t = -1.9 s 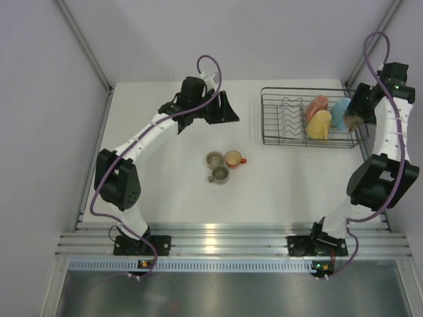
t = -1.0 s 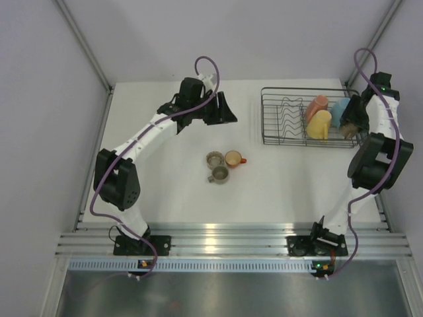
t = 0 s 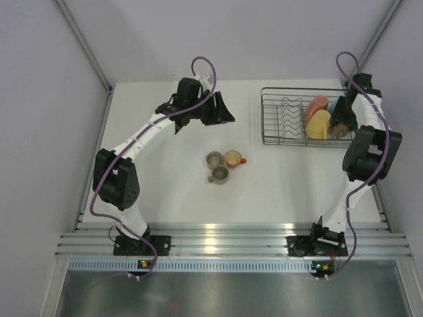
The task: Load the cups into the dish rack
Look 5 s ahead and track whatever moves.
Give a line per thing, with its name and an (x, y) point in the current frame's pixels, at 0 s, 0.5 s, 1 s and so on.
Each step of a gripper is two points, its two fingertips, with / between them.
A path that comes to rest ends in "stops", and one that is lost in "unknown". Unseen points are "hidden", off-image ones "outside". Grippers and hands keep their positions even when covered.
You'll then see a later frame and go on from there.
orange cup: (234, 159) (234, 159) (234, 159) (234, 159) (234, 159) (234, 159) (234, 159) (234, 159) (234, 159) (238, 155) (245, 137)
robot's left gripper: (226, 121)/(234, 120) (226, 121)/(234, 119) (225, 122)/(233, 120) (223, 122)/(232, 120) (219, 123)/(228, 122) (215, 135)/(225, 136) (221, 144)/(230, 147) (223, 146)/(232, 150) (226, 151)/(232, 153) (230, 153)/(230, 153) (239, 130)/(239, 130)
robot's right gripper: (334, 126)/(348, 131) (333, 131)/(347, 135) (331, 130)/(348, 136) (332, 127)/(352, 134) (343, 114)/(365, 121) (352, 93)/(376, 102) (330, 112)/(352, 120) (327, 114)/(348, 121) (327, 114)/(348, 122) (327, 114)/(348, 121) (298, 107)/(316, 108)

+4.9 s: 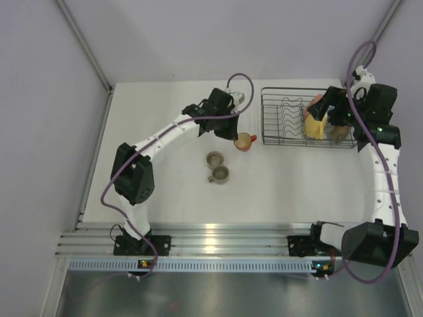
orange cup: (244, 142) (254, 105) (258, 90) (257, 91) (259, 90) (259, 90) (258, 93) (255, 96) (253, 97) (254, 93) (255, 91)
robot's left gripper: (236, 139)/(236, 139) (246, 109)/(246, 109) (251, 95)/(251, 95) (251, 97)/(251, 97) (253, 96)/(253, 96) (255, 96)/(255, 96) (257, 98)/(257, 94) (255, 98)/(254, 93) (251, 98)/(251, 93) (253, 94)/(253, 94) (253, 94)/(253, 94)
robot's right gripper: (309, 108)/(328, 112) (270, 102)/(283, 98) (256, 103)/(266, 97) (257, 95)/(266, 87) (255, 94)/(262, 87) (256, 93)/(261, 87) (254, 95)/(260, 90) (252, 97)/(258, 93) (252, 98)/(258, 94) (252, 94)/(259, 91) (253, 93)/(259, 90)

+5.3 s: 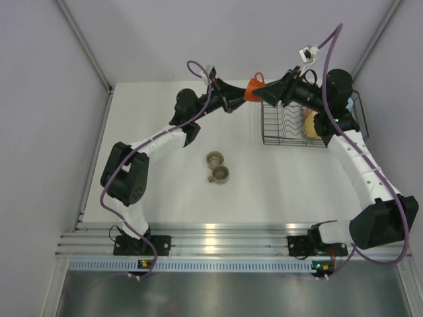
orange cup: (255, 89) (259, 89) (259, 87) (259, 87) (258, 87) (258, 87) (259, 88) (259, 88) (261, 87) (265, 85) (269, 78)
robot's left gripper: (254, 92)/(254, 92) (257, 92)/(257, 92) (257, 90)/(257, 90) (256, 90)/(256, 90) (257, 91)/(257, 91) (256, 90)/(256, 90) (257, 91)/(256, 90) (258, 93)/(256, 88) (258, 95)/(256, 89) (250, 95)/(248, 89) (237, 96)/(242, 92)
robot's right gripper: (253, 91)/(259, 88) (251, 96)/(259, 92) (253, 94)/(259, 91) (252, 95)/(260, 90) (252, 93)/(261, 88) (254, 90)/(259, 86) (254, 90)/(259, 87) (255, 90)/(261, 87) (259, 89)/(264, 87) (263, 88)/(269, 86) (266, 79)/(276, 80)

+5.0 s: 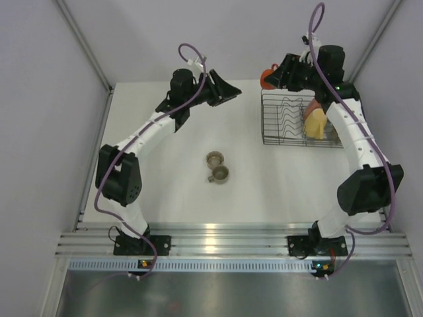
orange cup: (270, 78) (276, 100) (275, 106) (273, 112) (273, 114) (271, 114) stops
robot's left gripper: (236, 95)/(241, 91) (223, 107)/(230, 105) (223, 110)/(230, 109) (222, 104)/(229, 103) (222, 104)/(229, 102) (221, 107)/(228, 105) (220, 108)/(228, 107) (219, 108)/(227, 106) (218, 106)/(227, 105) (206, 123)/(215, 123) (197, 159)/(207, 161)
robot's right gripper: (266, 79)/(277, 81) (271, 100)/(283, 102) (265, 107)/(277, 108) (266, 112)/(278, 113) (267, 114)/(278, 115) (265, 115)/(277, 114) (264, 112)/(278, 112) (263, 113)/(278, 112) (263, 95)/(279, 95) (269, 91)/(287, 92) (279, 100)/(298, 102)

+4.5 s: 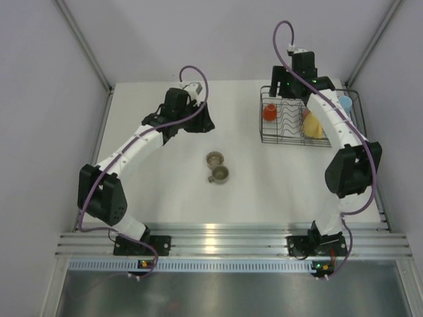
speckled beige cup: (215, 159) (215, 159) (215, 159) (215, 159) (216, 160) (218, 161) (218, 152) (226, 128) (237, 112) (243, 106) (249, 104)
robot's left gripper: (205, 126)/(214, 126) (197, 159)/(207, 161) (199, 162)/(208, 164) (205, 159)/(214, 160) (207, 159)/(209, 159) (210, 158)/(210, 159) (209, 149)/(210, 149) (216, 127)/(216, 127) (228, 114)/(228, 113) (238, 111)/(237, 111) (242, 107)/(241, 107)
robot's right gripper: (270, 92)/(288, 93) (280, 100)/(299, 102) (281, 103)/(300, 105) (281, 103)/(300, 105) (281, 103)/(299, 105) (280, 103)/(299, 105) (280, 106)/(298, 107) (266, 109)/(283, 110) (255, 102)/(267, 97) (251, 103)/(260, 96) (247, 105)/(256, 97)

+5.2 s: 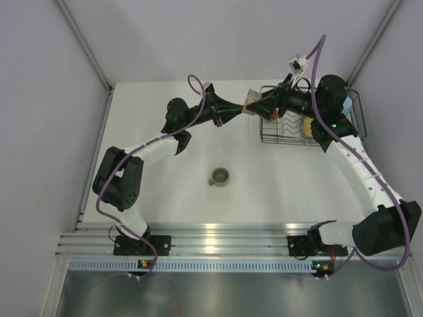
speckled beige cup: (252, 102) (251, 100) (250, 99) (250, 98) (255, 94) (264, 100) (272, 115) (273, 120) stops
robot's left gripper: (245, 108)/(245, 107) (245, 105)/(245, 104) (247, 107)/(244, 100) (243, 107)/(240, 96) (212, 107)/(216, 99) (180, 117)/(193, 113) (178, 124)/(191, 121) (178, 124)/(191, 120) stops
robot's right gripper: (247, 105)/(255, 98) (247, 102)/(254, 94) (246, 102)/(253, 95) (246, 101)/(254, 95) (248, 90)/(260, 86) (260, 104)/(274, 102) (265, 117)/(279, 116) (265, 122)/(279, 120) stops

